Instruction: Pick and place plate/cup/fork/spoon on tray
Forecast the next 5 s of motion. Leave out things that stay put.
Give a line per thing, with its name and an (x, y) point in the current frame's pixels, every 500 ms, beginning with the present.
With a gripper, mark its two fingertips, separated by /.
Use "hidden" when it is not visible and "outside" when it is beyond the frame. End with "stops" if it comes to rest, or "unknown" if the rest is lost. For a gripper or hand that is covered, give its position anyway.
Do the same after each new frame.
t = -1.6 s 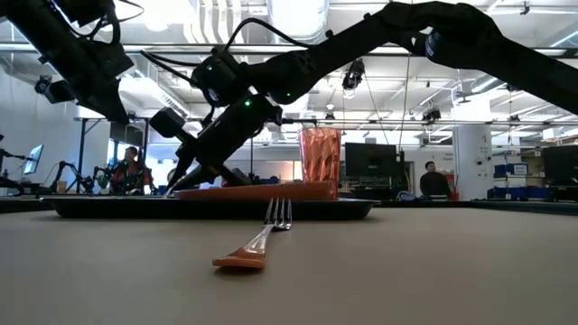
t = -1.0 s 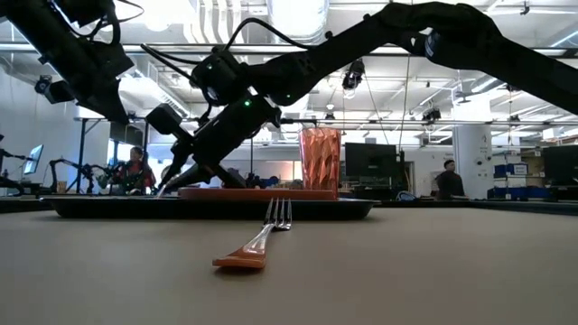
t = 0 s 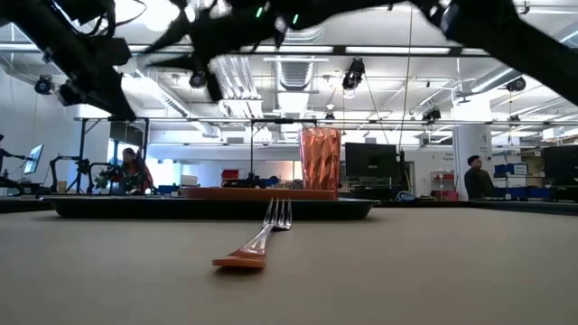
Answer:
copper and silver fork: (258, 237) (258, 237) (258, 237) (258, 237) (258, 237) (258, 237) (258, 237) (258, 237) (265, 238) (291, 241) (290, 241)
robot's left gripper: (133, 122)/(133, 122) (130, 99)/(130, 99) (147, 80)/(147, 80) (228, 88)/(228, 88) (219, 103)/(220, 102) (278, 128)/(300, 111) (272, 138)/(278, 134) (248, 176)/(256, 171) (266, 186)/(289, 172) (295, 248)/(325, 233) (279, 277)/(280, 276)
robot's right gripper: (155, 50)/(158, 57) outside outside outside outside outside outside outside outside outside outside

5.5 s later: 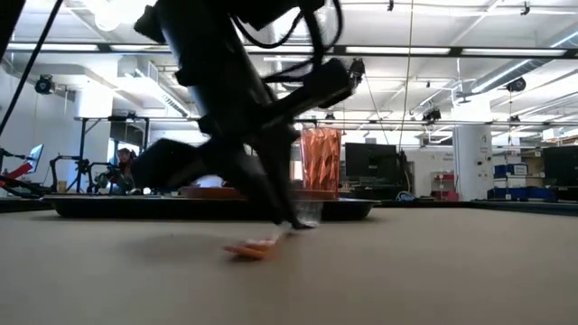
copper and silver fork: (279, 234) (137, 59) (132, 110) (126, 162) (123, 193) hidden hidden hidden hidden hidden hidden
robot's left gripper: (292, 196)/(292, 196) (153, 56)/(153, 56) (137, 124)/(137, 124) (129, 170)/(129, 170) (142, 192)/(142, 192) (139, 208)/(139, 208) (137, 214)/(137, 214) (134, 214)/(135, 214) (133, 209)/(141, 206) (119, 199)/(128, 196) (146, 172)/(146, 172)

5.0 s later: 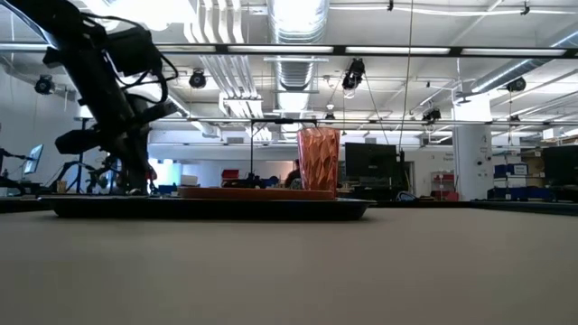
robot's left gripper: (146, 172)/(146, 172) (143, 177)/(143, 177) (136, 195)/(136, 195) (123, 180)/(123, 180) (151, 176)/(151, 176) (168, 200)/(168, 200) (146, 206)/(146, 206) (155, 199)/(155, 199) (176, 194)/(176, 194) (170, 196)/(170, 196) (159, 201)/(159, 201)

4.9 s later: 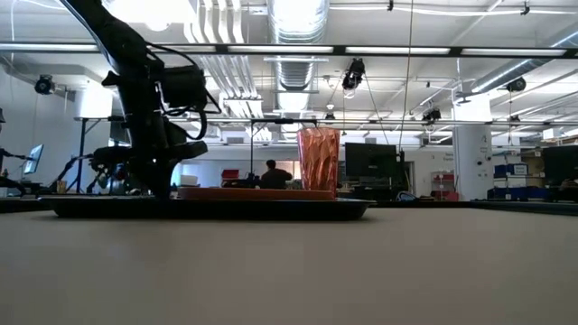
robot's left gripper: (164, 199)/(164, 199) (153, 205)/(153, 205) (169, 193)/(169, 193) (184, 180)/(184, 180) (183, 189)/(183, 189) (178, 201)/(178, 201) (165, 200)/(165, 200) (211, 167)/(211, 167) (221, 175)/(221, 175) (225, 199)/(225, 199) (210, 205)/(210, 205)

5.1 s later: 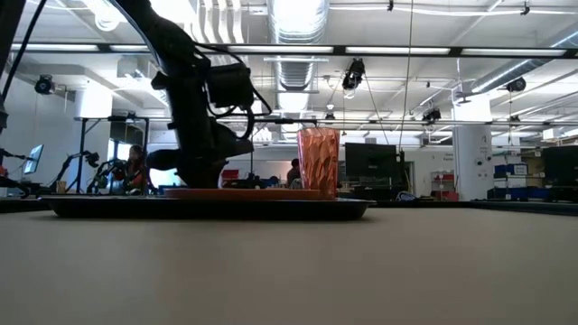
orange plate: (242, 195) (238, 195) (234, 195) (232, 195) (232, 195) (232, 195) (232, 195) (236, 196) (268, 196) (292, 197) (295, 197)
faceted copper cup: (318, 165) (318, 165) (318, 165) (318, 165) (318, 165) (318, 165) (318, 165) (328, 165) (361, 163) (381, 162) (384, 162)
black tray: (207, 208) (207, 208) (207, 208) (207, 208) (207, 208) (207, 208) (207, 208) (213, 209) (249, 212) (276, 214) (279, 214)
robot's left gripper: (209, 205)/(209, 205) (214, 180)/(214, 180) (220, 97)/(220, 97) (204, 59)/(204, 59) (202, 60)/(202, 60) (202, 60)/(202, 60) (202, 60)/(202, 60) (202, 59)/(202, 59) (202, 59)/(202, 59) (201, 63)/(201, 63) (192, 136)/(192, 136)
robot's right gripper: outside outside outside (359, 48)/(359, 48) (337, 116)/(337, 116) (342, 173)/(342, 173) (354, 197)/(354, 197) (363, 202)/(363, 202) (425, 213)/(425, 213) (472, 158)/(472, 158) outside

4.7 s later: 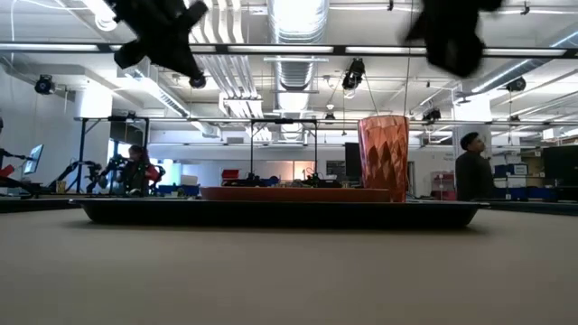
orange plate: (295, 197) (295, 197) (298, 197) (310, 197) (324, 197) stops
faceted copper cup: (384, 162) (384, 162) (385, 162) (390, 161) (398, 161) (398, 161) (398, 161) (400, 160) stops
black tray: (279, 214) (279, 214) (281, 214) (294, 214) (311, 216) stops
robot's left gripper: (197, 76)/(197, 76) (195, 160)/(195, 160) (213, 191)/(213, 191) (209, 203)/(209, 203) (214, 203)/(214, 203) (214, 203)/(214, 203) (214, 203)/(214, 203) (214, 203)/(214, 203) (212, 204)/(212, 204) (207, 168)/(207, 168) (183, 47)/(183, 47)
robot's right gripper: (409, 35)/(409, 36) outside outside outside outside (527, 139)/(527, 139) (494, 172)/(494, 172) (489, 193)/(489, 193) (466, 197)/(466, 197) (445, 134)/(445, 134) outside

